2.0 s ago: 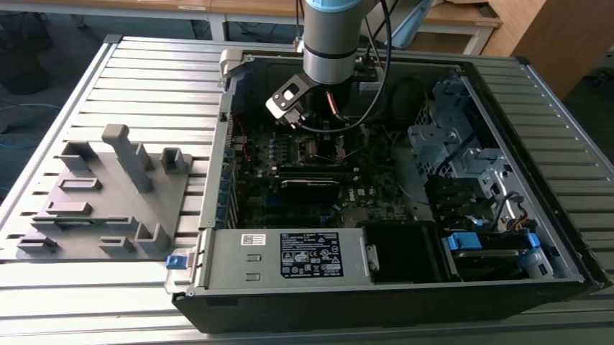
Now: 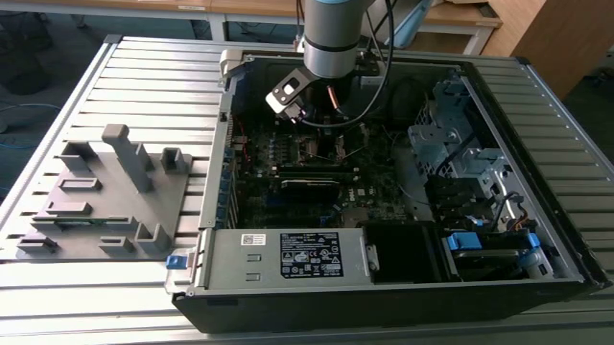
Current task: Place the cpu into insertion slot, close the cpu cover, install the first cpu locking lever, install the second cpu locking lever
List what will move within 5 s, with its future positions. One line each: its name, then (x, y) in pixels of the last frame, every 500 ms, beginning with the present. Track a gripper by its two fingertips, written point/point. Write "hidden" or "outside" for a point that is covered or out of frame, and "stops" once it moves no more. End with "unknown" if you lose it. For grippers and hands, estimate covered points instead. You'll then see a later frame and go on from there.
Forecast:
gripper: (324, 157)/(322, 138) (324, 157)/(322, 137) (324, 156)/(322, 139) (323, 152)/(322, 144) (323, 148)/(323, 147) stops

